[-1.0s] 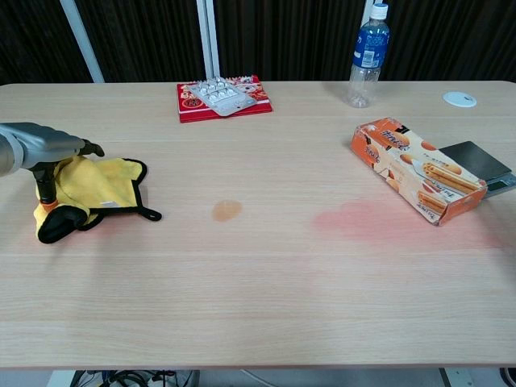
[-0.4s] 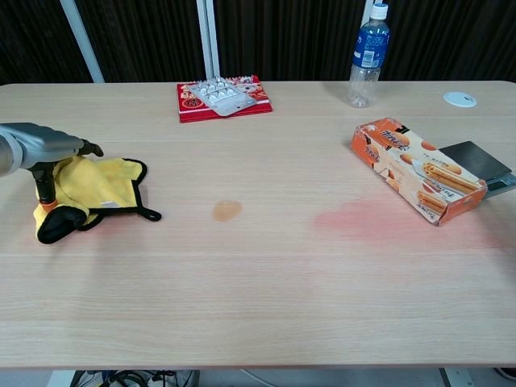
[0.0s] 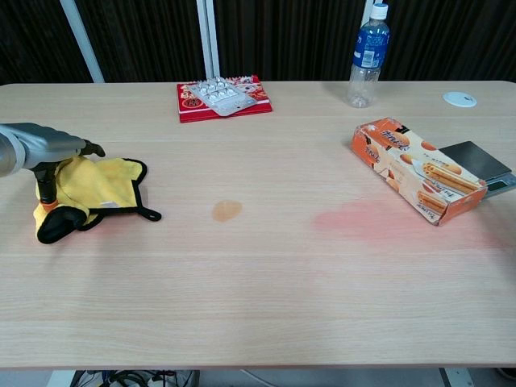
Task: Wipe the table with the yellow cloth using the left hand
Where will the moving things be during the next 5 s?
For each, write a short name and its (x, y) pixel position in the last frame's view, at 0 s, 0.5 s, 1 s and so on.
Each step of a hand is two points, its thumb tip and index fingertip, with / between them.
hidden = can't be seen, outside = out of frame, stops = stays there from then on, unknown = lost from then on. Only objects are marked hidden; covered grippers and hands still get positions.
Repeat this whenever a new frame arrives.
yellow cloth with black trim: (90, 194) (90, 195) (96, 183) (118, 166) (195, 159) (239, 177) (223, 200) (163, 179) (203, 196) (248, 203) (234, 182)
five-fingered robot hand: (50, 210)/(103, 156) (52, 212)/(105, 159) (70, 191)/(105, 151) (96, 173)/(126, 134) (168, 166)/(200, 122) (212, 185)/(246, 141) (196, 209)/(232, 170) (137, 188)/(173, 151) (176, 206)/(212, 167) (222, 213)/(257, 174) (209, 190)/(242, 152)

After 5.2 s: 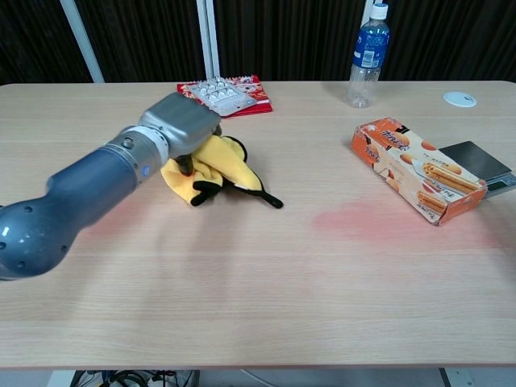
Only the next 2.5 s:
yellow cloth with black trim: (211, 168) (183, 157) (231, 204) (197, 190) (138, 156) (48, 127)
five-fingered robot hand: (188, 175)/(219, 138) (160, 166)/(190, 127) (203, 216)/(240, 177) (168, 200)/(205, 162) (111, 164)/(146, 127) (14, 133)/(26, 86)

